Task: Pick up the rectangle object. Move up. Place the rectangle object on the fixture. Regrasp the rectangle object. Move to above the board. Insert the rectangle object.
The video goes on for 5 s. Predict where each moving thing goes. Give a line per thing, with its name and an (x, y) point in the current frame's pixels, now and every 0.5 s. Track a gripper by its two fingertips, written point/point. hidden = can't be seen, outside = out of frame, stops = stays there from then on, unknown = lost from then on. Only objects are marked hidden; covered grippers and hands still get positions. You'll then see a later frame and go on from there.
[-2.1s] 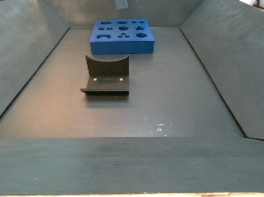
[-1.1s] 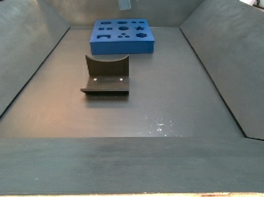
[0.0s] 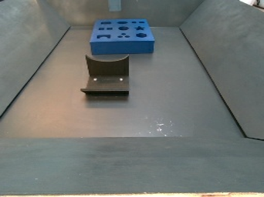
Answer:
light blue rectangular block: (115, 2) (106, 5) (107, 5) (108, 4) (111, 2) (116, 2) (121, 2) (126, 2) (137, 3) (147, 3) (156, 4)

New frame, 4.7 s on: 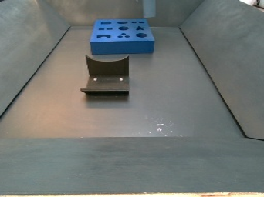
light blue rectangular block: (149, 4) (160, 4) (165, 4) (156, 3) (148, 2) (142, 2) (137, 2) (136, 2) (137, 1) (136, 1) (134, 1)

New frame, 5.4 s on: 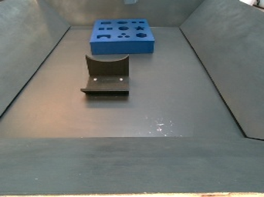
light blue rectangular block: (130, 1) (117, 3) (118, 2) (115, 2) (110, 1) (103, 1) (99, 1) (95, 1) (95, 2) (96, 4) (98, 5)

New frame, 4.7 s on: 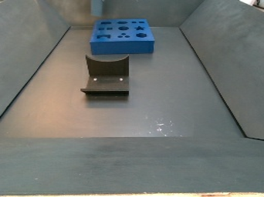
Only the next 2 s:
light blue rectangular block: (97, 4) (99, 6) (106, 10) (105, 10) (109, 15)
robot gripper: outside (93, 2)/(106, 4) (100, 8)/(113, 9) (99, 9)/(111, 10) (103, 13)/(115, 14)

